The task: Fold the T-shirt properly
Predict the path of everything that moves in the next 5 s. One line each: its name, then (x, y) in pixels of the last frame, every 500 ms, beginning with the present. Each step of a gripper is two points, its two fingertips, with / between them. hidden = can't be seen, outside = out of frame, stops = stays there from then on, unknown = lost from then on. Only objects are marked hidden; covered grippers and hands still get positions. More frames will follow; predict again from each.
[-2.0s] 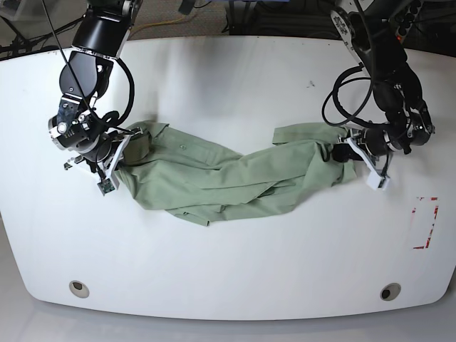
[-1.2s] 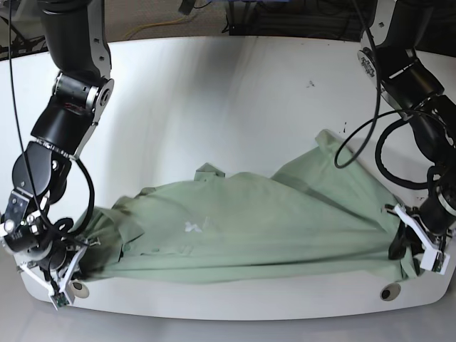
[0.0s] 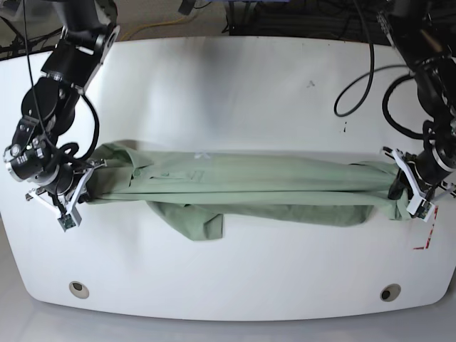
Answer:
green T-shirt: (239, 187) (253, 153) (253, 144) (253, 144) (253, 144) (254, 140) (239, 128) (239, 128) (239, 128) (239, 128) (250, 133)
robot's left gripper: (394, 201)/(392, 200) (384, 140)/(382, 139) (404, 129)/(387, 117) (389, 150)/(370, 137) (387, 124)/(368, 111) (399, 118)/(382, 105) (419, 115)/(402, 101) (399, 140)/(381, 123) (357, 184)/(336, 172) (341, 176)/(320, 169) (365, 171)/(345, 165)
robot's right gripper: (86, 195)/(84, 195) (113, 125)/(111, 125) (126, 86)/(111, 94) (130, 99)/(115, 107) (131, 94)/(113, 100) (120, 89)/(116, 90) (93, 88)/(89, 90) (114, 103)/(92, 115) (104, 166)/(81, 170) (134, 177)/(113, 180) (135, 196)/(134, 196)

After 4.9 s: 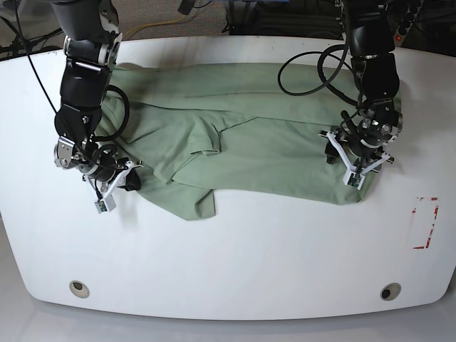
robot's left gripper: (357, 173)/(336, 166) (370, 169)/(349, 160) (370, 175)/(350, 167) (369, 177)/(349, 168) (368, 170)/(348, 162) stops
robot's right gripper: (134, 190)/(134, 190) (130, 233)/(129, 233) (128, 190)/(106, 197) (112, 131)/(90, 138) (117, 116)/(102, 121) (112, 113)/(112, 114) (100, 105)/(99, 105) (101, 80)/(93, 83) (115, 93)/(96, 100) (127, 105)/(108, 111) (132, 105)/(121, 108)

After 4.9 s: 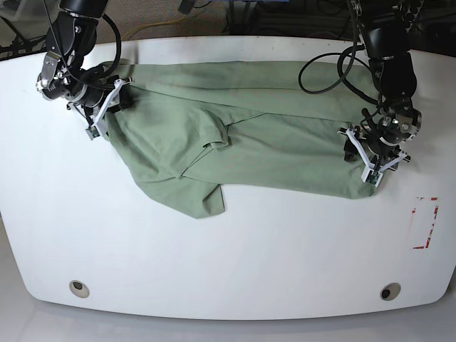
green T-shirt: (244, 128) (244, 127) (244, 124) (244, 122) (244, 122) (244, 122) (245, 121) (244, 121) (242, 118) stops
robot's left gripper: (369, 170)/(349, 163) (369, 170)/(349, 163) (372, 170)/(353, 163) (372, 171)/(353, 163) (377, 196)/(353, 182) (386, 126)/(363, 109) (397, 97)/(377, 83) (395, 89)/(377, 76) (402, 68)/(384, 53) (420, 89)/(400, 73) (380, 106)/(359, 91)
robot's right gripper: (128, 105)/(119, 108) (125, 99)/(124, 99) (117, 77)/(117, 77) (107, 75)/(104, 76) (122, 78)/(99, 85) (127, 80)/(104, 87) (124, 77)/(101, 82) (111, 82)/(89, 89) (104, 84)/(83, 92) (112, 95)/(88, 106) (163, 105)/(140, 117)

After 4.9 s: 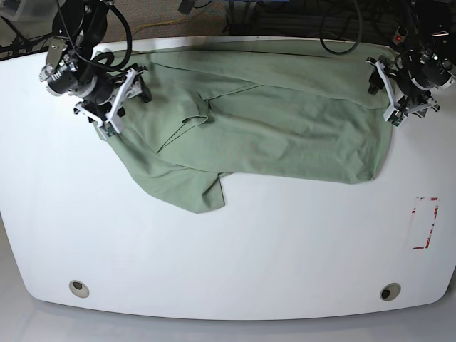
green T-shirt: (241, 115) (241, 115) (241, 115) (241, 116) (241, 116) (241, 116) (241, 116) (242, 116) (242, 116) (243, 117) (243, 131)
robot's left gripper: (390, 108)/(369, 94) (380, 98)/(360, 83) (383, 93)/(363, 78) (383, 92)/(363, 77) (381, 91)/(362, 76) (378, 110)/(358, 94) (403, 149)/(380, 136) (414, 182)/(382, 174) (381, 183)/(351, 176) (366, 181)/(362, 180) (373, 194)/(372, 193)
robot's right gripper: (151, 103)/(128, 114) (191, 110)/(169, 125) (197, 123)/(194, 125) (211, 126)/(195, 135) (151, 171)/(127, 178) (146, 193)/(125, 196) (161, 193)/(151, 194) (164, 192)/(163, 192) (167, 192)/(166, 192) (167, 193)/(165, 193) (154, 210)/(154, 210)

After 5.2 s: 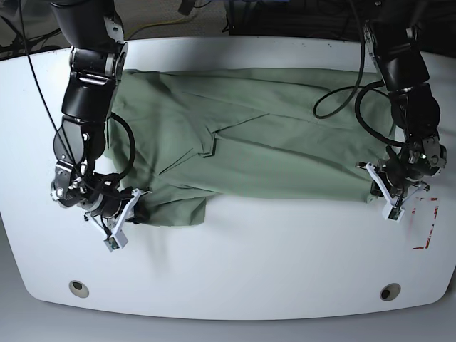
green T-shirt: (242, 140) (239, 146) (237, 133) (235, 120) (235, 120) (235, 120) (236, 119) (233, 119) (226, 113) stops
robot's left gripper: (376, 197)/(375, 196) (378, 187)/(377, 186) (372, 148)/(371, 147) (369, 123)/(368, 122) (381, 133)/(356, 119) (370, 152)/(345, 141) (370, 139)/(346, 129) (371, 139)/(347, 129) (370, 138)/(346, 129) (371, 139)/(347, 129) (377, 150)/(352, 139)
robot's right gripper: (143, 218)/(143, 218) (109, 204)/(108, 204) (111, 154)/(110, 154) (118, 120)/(118, 120) (121, 126)/(95, 133) (139, 171)/(114, 179) (161, 174)/(141, 177) (141, 186)/(140, 187) (120, 150)/(119, 150) (113, 116)/(86, 117) (112, 124)/(84, 126)

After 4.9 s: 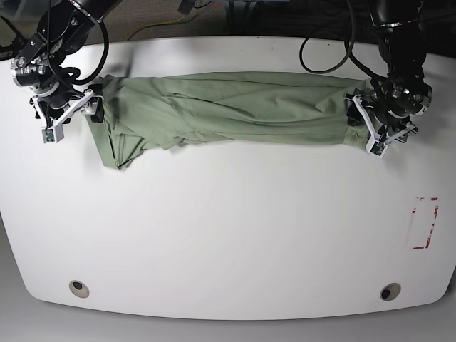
green T-shirt: (227, 112) (227, 112) (224, 119) (222, 123) (221, 123) (221, 123) (223, 123) (224, 120) stops
robot's left gripper: (377, 141)/(353, 130) (368, 153)/(342, 141) (373, 137)/(349, 125) (406, 150)/(383, 137) (359, 157)/(335, 145) (364, 152)/(340, 142) (409, 153)/(386, 145) (440, 140)/(417, 129) (404, 136)/(378, 126) (392, 118)/(366, 110) (396, 107)/(372, 105)
robot's right gripper: (100, 122)/(72, 121) (159, 115)/(133, 122) (162, 126)/(138, 130) (154, 127)/(131, 131) stops

